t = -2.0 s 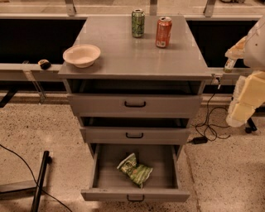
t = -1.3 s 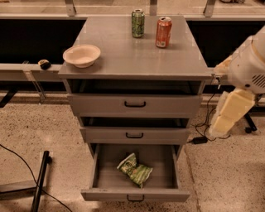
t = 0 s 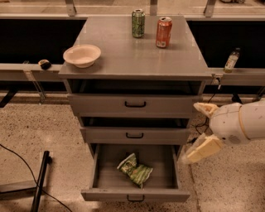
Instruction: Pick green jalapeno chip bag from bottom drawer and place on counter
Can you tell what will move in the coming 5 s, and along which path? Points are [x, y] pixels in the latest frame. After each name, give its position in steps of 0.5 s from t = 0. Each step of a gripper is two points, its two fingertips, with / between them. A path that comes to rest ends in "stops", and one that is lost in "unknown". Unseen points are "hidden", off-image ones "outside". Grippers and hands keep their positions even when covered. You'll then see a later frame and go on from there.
robot gripper with yellow fingers: [194, 105]/[184, 161] [163, 124]/[154, 175] [144, 138]/[137, 186] [145, 140]/[138, 186] [149, 142]/[141, 182] [147, 149]/[141, 188] [147, 152]/[140, 189] [144, 155]/[138, 188] [141, 158]/[135, 186] [139, 162]/[134, 184] [138, 165]/[134, 179]

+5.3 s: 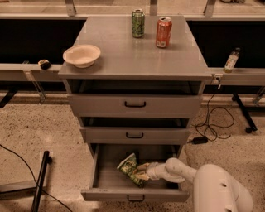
green jalapeno chip bag: [133, 170] [133, 170] [133, 169] [132, 170] [131, 169] [131, 166] [140, 156] [146, 155] [146, 156] [150, 146] [154, 135]
robot gripper with yellow fingers: [137, 168]/[135, 175] [141, 165]/[136, 180] [144, 161]/[135, 185] [143, 164]/[135, 182] [141, 166]/[136, 178] [140, 165]/[138, 173] [149, 156]/[147, 164] [158, 155]/[155, 164] [159, 154]/[157, 164] [164, 143]/[163, 153] [170, 132]/[169, 143]

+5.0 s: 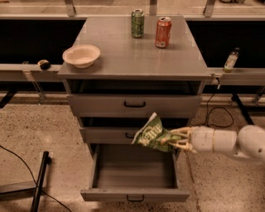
green jalapeno chip bag: [154, 135] [163, 112] [170, 98] [169, 83] [168, 69] [160, 55] [148, 45] [141, 48] [138, 50] [137, 50] [137, 54]
robot gripper with yellow fingers: [170, 132]/[169, 143] [178, 108]/[177, 119] [185, 94]/[185, 104] [184, 79]/[184, 89] [182, 65]/[183, 75] [176, 53]/[175, 61] [163, 43]/[161, 51] [155, 47]/[152, 53] [152, 48]/[149, 54] [153, 47]/[148, 55] [159, 44]/[145, 60]

